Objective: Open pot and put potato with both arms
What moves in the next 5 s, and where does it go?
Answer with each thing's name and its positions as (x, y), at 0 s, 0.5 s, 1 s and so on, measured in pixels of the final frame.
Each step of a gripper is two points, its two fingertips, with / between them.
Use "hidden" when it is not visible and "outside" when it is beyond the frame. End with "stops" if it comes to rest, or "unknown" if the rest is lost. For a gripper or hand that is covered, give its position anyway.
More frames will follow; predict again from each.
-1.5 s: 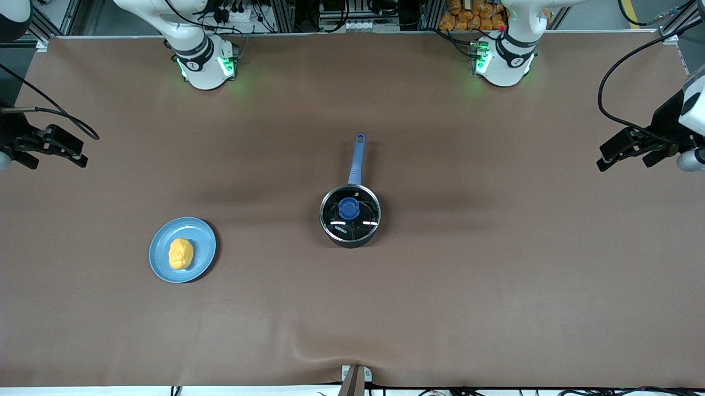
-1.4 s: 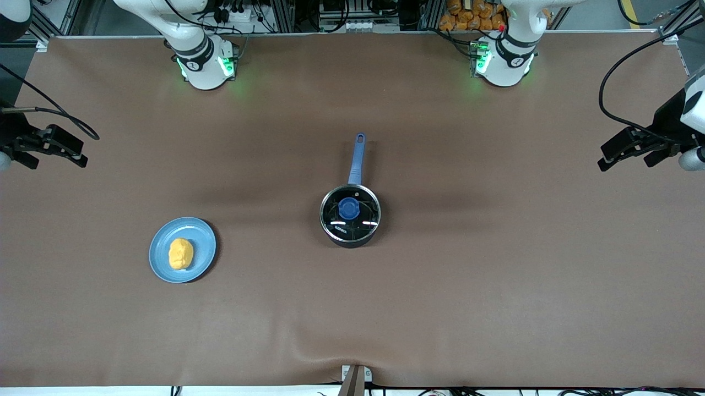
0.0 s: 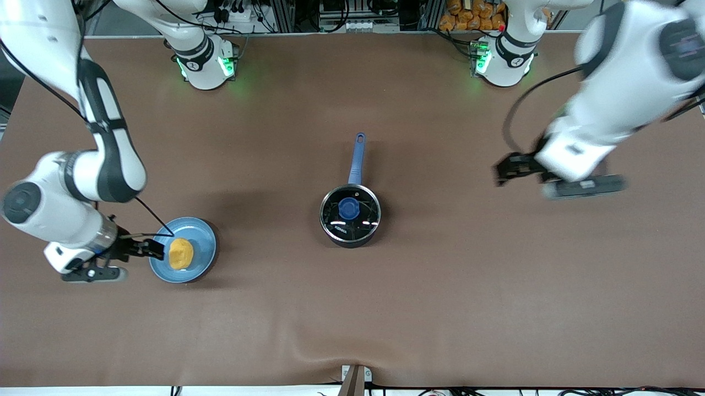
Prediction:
yellow potato: (181, 254) (181, 254) (181, 254) (181, 254) (179, 254) (177, 260) (181, 262) (206, 258) (240, 247) (286, 229) (315, 223)
glass lid with blue knob: (350, 213) (350, 213) (350, 213) (350, 213) (350, 213) (350, 213) (351, 214) (354, 216) (376, 219) (434, 219) (491, 204)
robot's left gripper: (502, 183)/(541, 180) (400, 191)/(437, 188) (346, 190)/(380, 188) (338, 194)/(370, 193) (335, 200)/(366, 199) (335, 206)/(366, 205) (335, 209)/(364, 207) (340, 212)/(357, 211) (355, 216)/(375, 213) (416, 217)/(437, 212) (492, 199)/(512, 197)
robot's right gripper: (128, 258)/(160, 256) (155, 260)/(185, 258) (163, 258)/(191, 256) (166, 258)/(191, 257) (172, 258)/(187, 258) (171, 264)/(187, 263) (174, 268)/(191, 266) (200, 262)/(216, 261) (231, 252)/(247, 252) (279, 236)/(296, 234) (308, 225)/(326, 224)

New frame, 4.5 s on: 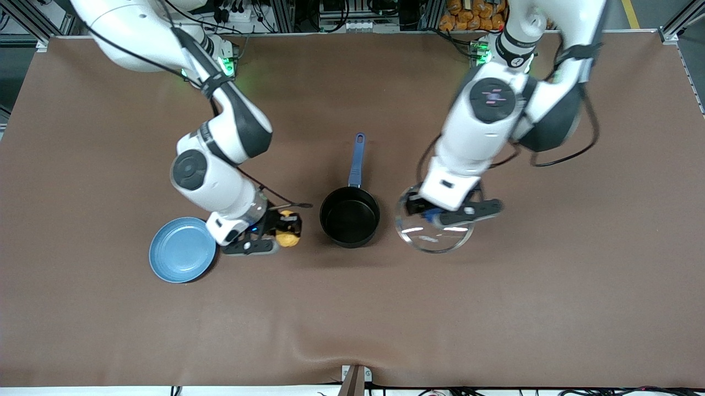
yellow potato: (287, 229) (316, 223) (334, 220) hidden hidden hidden (349, 224) stops
glass lid with blue knob: (435, 219) (493, 203) (524, 201) (527, 210) (518, 217) stops
robot's left gripper: (419, 217)/(439, 212) (493, 198)/(513, 196) (513, 199)/(531, 198) (520, 208)/(537, 208) (509, 216)/(525, 216) (505, 218)/(534, 218) (534, 202)/(569, 203) (577, 169)/(620, 170) (592, 162)/(637, 161) (611, 157)/(656, 153) (614, 156)/(660, 152)
robot's right gripper: (280, 235)/(297, 234) (309, 224)/(327, 224) (331, 218)/(348, 219) (337, 220)/(353, 221) (342, 223)/(358, 224) (337, 225)/(362, 227) (326, 224)/(357, 227) (252, 239)/(288, 243) (165, 238)/(204, 244) (102, 229)/(143, 232) (63, 194)/(105, 198)

